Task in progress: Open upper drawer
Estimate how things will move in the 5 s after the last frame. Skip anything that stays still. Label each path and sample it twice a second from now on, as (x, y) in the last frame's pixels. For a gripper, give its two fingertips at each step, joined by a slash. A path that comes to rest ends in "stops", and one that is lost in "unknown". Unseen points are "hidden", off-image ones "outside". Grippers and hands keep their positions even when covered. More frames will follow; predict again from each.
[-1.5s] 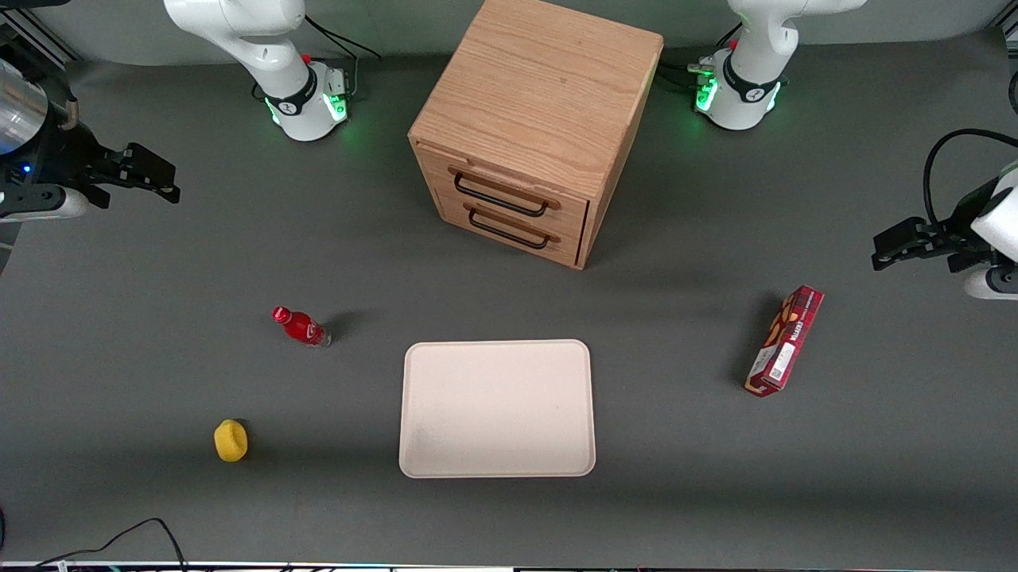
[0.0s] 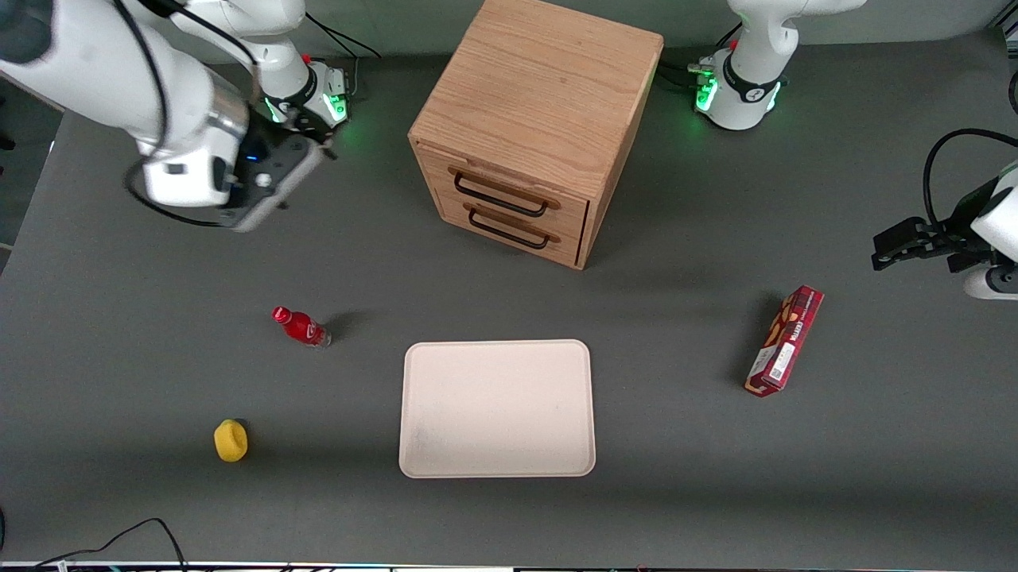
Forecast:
wooden upper drawer with black handle: (527, 135) (527, 135) (527, 135) (527, 135) (527, 135) (519, 151) (509, 175) (500, 193) (494, 206) (486, 223) (480, 236)
gripper: (287, 202)/(332, 157) (409, 214)/(430, 160) (471, 232)/(489, 185) (473, 234)/(491, 189) (477, 239)/(494, 195) (472, 253)/(489, 209) (453, 280)/(471, 237) (438, 300)/(457, 258) (437, 317)/(457, 274) (425, 337)/(442, 291) (414, 354)/(426, 304)

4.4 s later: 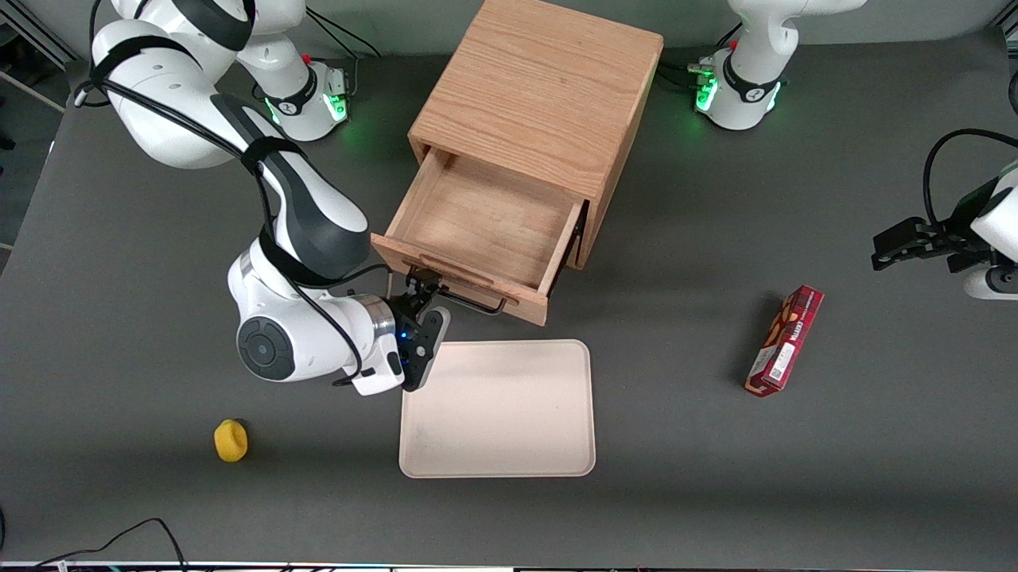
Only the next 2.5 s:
wooden upper drawer with black handle: (487, 221) (481, 235) (476, 246) stops
gripper: (426, 335)/(444, 289) (415, 352)/(428, 302) (408, 365)/(415, 312) (383, 343)/(403, 285) (233, 279)/(294, 232) (174, 213)/(242, 210)

